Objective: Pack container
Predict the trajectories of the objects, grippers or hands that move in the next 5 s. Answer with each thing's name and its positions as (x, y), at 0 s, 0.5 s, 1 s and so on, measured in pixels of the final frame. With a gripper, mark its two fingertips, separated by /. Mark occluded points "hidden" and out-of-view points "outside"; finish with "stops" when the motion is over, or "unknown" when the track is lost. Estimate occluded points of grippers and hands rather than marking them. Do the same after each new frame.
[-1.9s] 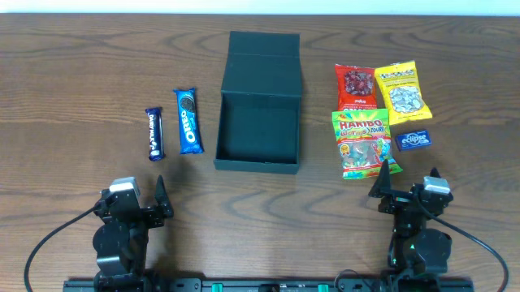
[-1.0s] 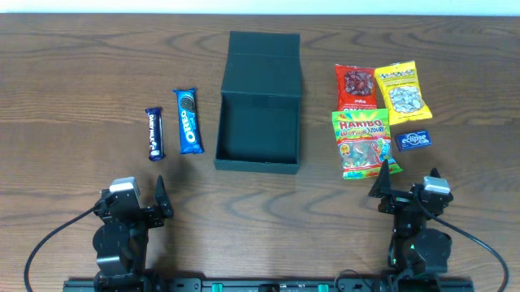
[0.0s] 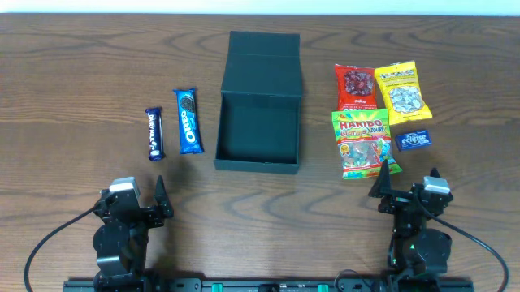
green Haribo candy bag: (365, 144) (365, 144) (365, 144) (366, 141) (367, 138) (367, 135) (346, 102) (272, 107) (254, 117) (253, 125) (253, 130)
right gripper: (386, 161)/(435, 168) (350, 169)/(378, 167) (358, 135)/(387, 136) (358, 139)/(389, 140) (358, 143)/(391, 143) (357, 144)/(386, 144) (342, 119)/(363, 119) (271, 122)/(289, 123) (269, 124)/(294, 124) (288, 122)/(322, 121) (318, 115)/(360, 113)

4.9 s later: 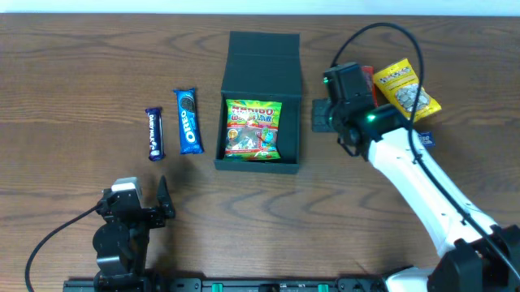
blue Oreo pack: (188, 121) (188, 121) (188, 121) (188, 121) (188, 121) (186, 121) (189, 114) (223, 99) (274, 124) (285, 133) (285, 135)
left gripper: (117, 179)/(163, 176) (133, 157)/(178, 161) (124, 107)/(172, 109) (139, 111)/(180, 111) (154, 114)/(189, 114) (167, 116)/(193, 116) (178, 108)/(197, 108) (213, 90)/(233, 92) (265, 113)/(286, 116) (267, 112)/(290, 117) (209, 108)/(235, 112)
right gripper: (317, 116)/(359, 114) (323, 110)/(366, 108) (336, 89)/(375, 89) (344, 88)/(382, 89) (352, 86)/(388, 88) (357, 85)/(392, 88) (366, 84)/(401, 88) (381, 84)/(416, 88) stops

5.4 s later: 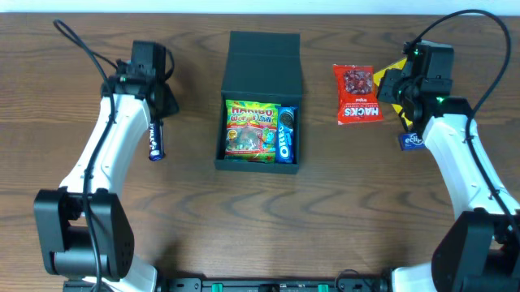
Dairy Milk chocolate bar: (154, 134) (154, 134) (154, 134) (157, 132) (195, 108) (230, 97) (249, 105) (266, 117) (283, 129) (287, 131) (287, 131)
left gripper: (142, 107)/(171, 109) (139, 115)/(167, 115) (144, 121)/(165, 121) (150, 121)/(165, 121) (190, 95)/(203, 97) (226, 85)/(240, 88) (245, 94)/(259, 98) (262, 103)/(275, 106) (278, 111)/(292, 114) (267, 103)/(295, 107) (235, 75)/(264, 79)
right gripper: (383, 87)/(418, 91) (383, 88)/(418, 92) (383, 88)/(418, 92) (383, 88)/(418, 92) (390, 88)/(424, 93) (394, 88)/(429, 94) (394, 88)/(429, 94) (394, 88)/(429, 95) (395, 89)/(430, 96) (393, 88)/(428, 94) (375, 87)/(411, 90)

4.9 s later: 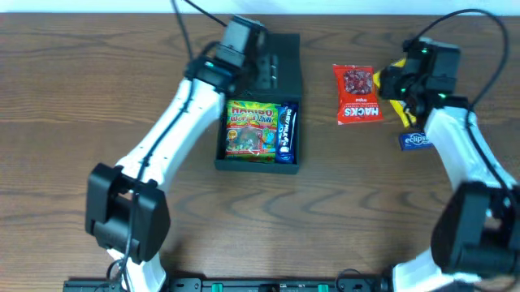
red Hacks candy bag: (357, 94) (357, 94) (359, 94) (362, 96) (363, 95) (364, 92) (320, 77) (258, 115) (248, 131) (248, 131) (251, 128)
left gripper: (241, 75)/(270, 79) (212, 76)/(240, 79) (213, 77)/(241, 80) (213, 78)/(241, 81) (213, 78)/(242, 81) (213, 78)/(242, 81) (151, 58)/(184, 59) (122, 55)/(155, 53) stops
right gripper: (383, 84)/(419, 88) (340, 96)/(380, 96) (343, 98)/(378, 98) (340, 96)/(380, 96) (341, 98)/(376, 98) (348, 96)/(370, 96) (316, 89)/(331, 82) (257, 122)/(269, 112) (248, 135)/(259, 124) (252, 142)/(264, 128) (254, 152)/(268, 134)

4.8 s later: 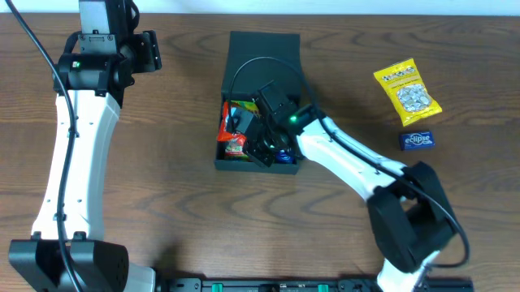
yellow Hacks candy bag: (407, 92) (407, 92) (407, 92) (407, 92) (407, 92) (407, 92) (407, 91) (409, 88) (344, 64) (273, 104) (256, 121)
right gripper: (255, 154)/(271, 134) (252, 148)/(265, 133) (249, 135)/(262, 122) (247, 139)/(259, 126) (265, 107)/(278, 93) (342, 96)/(371, 91) (388, 91)/(422, 91) (394, 90)/(416, 90) (340, 78)/(354, 70) (273, 115)/(285, 103) (256, 126)/(270, 110)

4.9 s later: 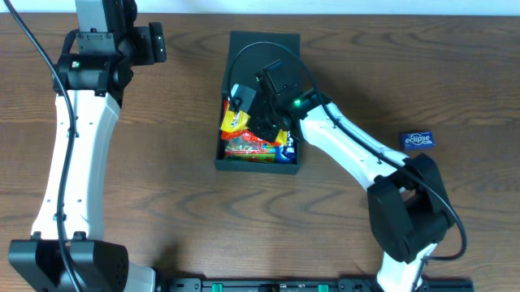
blue Eclipse mint tin: (417, 140) (417, 140) (417, 140) (417, 140) (417, 140) (417, 140) (417, 140) (417, 140) (421, 151) (418, 128) (324, 96)
left gripper: (116, 49)/(161, 47) (116, 49)/(161, 47) (117, 52)/(161, 50) (117, 54)/(162, 52) (117, 54)/(162, 52) (117, 54)/(162, 52) (117, 54)/(162, 52) (117, 54)/(162, 52) (117, 54)/(162, 52) (117, 52)/(162, 50) (118, 51)/(150, 49)
right gripper: (254, 130)/(266, 117) (262, 112)/(284, 84) (259, 117)/(276, 97) (260, 114)/(273, 101) (374, 100)/(406, 100) (426, 154)/(424, 127) (432, 159)/(422, 123) (426, 158)/(416, 123) (426, 163)/(418, 137) (424, 137)/(415, 116) (323, 101)/(319, 83)

